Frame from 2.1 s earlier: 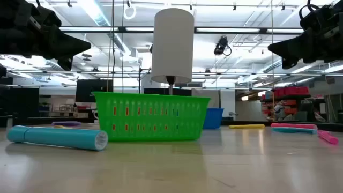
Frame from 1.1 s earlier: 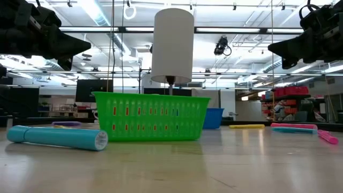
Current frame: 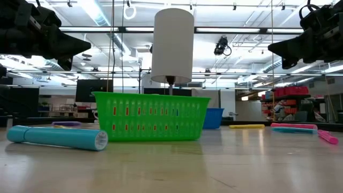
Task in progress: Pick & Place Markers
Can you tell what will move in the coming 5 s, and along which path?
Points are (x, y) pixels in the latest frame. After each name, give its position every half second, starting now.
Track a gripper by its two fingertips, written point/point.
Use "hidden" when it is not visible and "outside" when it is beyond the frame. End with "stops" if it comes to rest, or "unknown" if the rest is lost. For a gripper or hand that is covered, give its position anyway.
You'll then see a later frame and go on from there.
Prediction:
robot's left gripper: (91, 47)/(91, 47) (93, 48)/(93, 48) (92, 47)/(92, 47) (90, 23)/(88, 18) outside outside outside outside (93, 5)/outside (97, 10)/(83, 5) (98, 15)/(83, 11)

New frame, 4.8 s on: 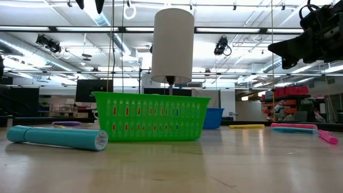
yellow marker: (63, 128) (63, 128) (63, 128) (63, 128) (63, 128) (63, 128) (62, 128) (60, 103) (64, 75) (83, 68) (110, 70)
robot's left gripper: (99, 13)/(84, 9) (83, 40)/(67, 35) (74, 72)/(57, 67) (70, 101)/(52, 98) (68, 123)/(49, 122) (66, 131)/(48, 130) (58, 131)/(57, 131) (52, 106)/(51, 106) (61, 76)/(60, 76) (73, 67)/(73, 67) (111, 70)/(112, 70)

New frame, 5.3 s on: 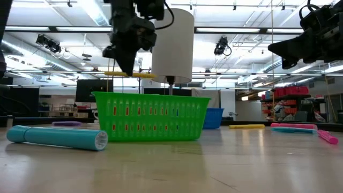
yellow marker: (130, 75) (132, 93) hidden hidden hidden hidden hidden hidden hidden hidden hidden
robot's left gripper: (129, 76)/(129, 75) (130, 94)/(130, 94) (130, 101)/(131, 101) (130, 100)/(133, 101) (128, 97)/(131, 96) (124, 69)/(120, 66) (84, 44)/(65, 39) (28, 27)/(1, 23) outside outside outside

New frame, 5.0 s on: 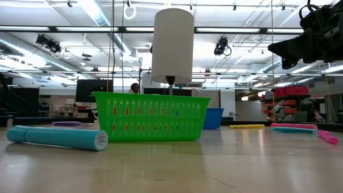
pink marker: hidden hidden hidden hidden hidden hidden hidden (6, 14) (23, 25) (44, 38) (80, 52)
robot's left gripper: outside outside outside outside outside outside outside outside outside (39, 41)/(39, 40) (80, 58)/(81, 58)

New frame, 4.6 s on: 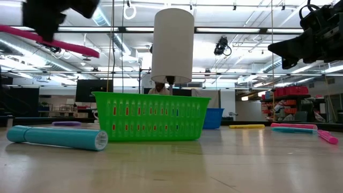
pink marker: (48, 41) (88, 55) (122, 65) (129, 74) (131, 92) hidden hidden hidden hidden hidden hidden
robot's left gripper: (50, 45)/(51, 44) (89, 59)/(89, 58) (122, 67)/(123, 67) (132, 72)/(132, 72) (130, 91)/(131, 91) (134, 103)/(134, 103) (132, 103)/(136, 103) (131, 103)/(138, 103) (134, 88)/(140, 86) (154, 52)/(156, 48) (158, 26)/(158, 13)

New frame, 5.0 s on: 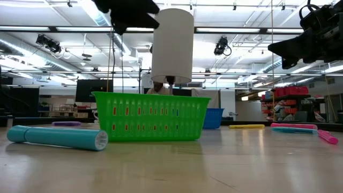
robot's left gripper: (158, 26)/(158, 13) (154, 4)/outside (155, 6)/outside (155, 8)/outside (155, 8)/outside (155, 7)/outside (154, 5)/outside stops
robot's right gripper: (269, 48)/(268, 49) (269, 49)/(268, 49) (269, 49)/(268, 49) (269, 45)/(268, 46) (263, 40)/(263, 40) (252, 37)/(251, 38) (256, 36)/(252, 42) (262, 63)/(253, 64) (256, 79)/(246, 79) (245, 84)/(236, 84) (246, 87)/(237, 88)

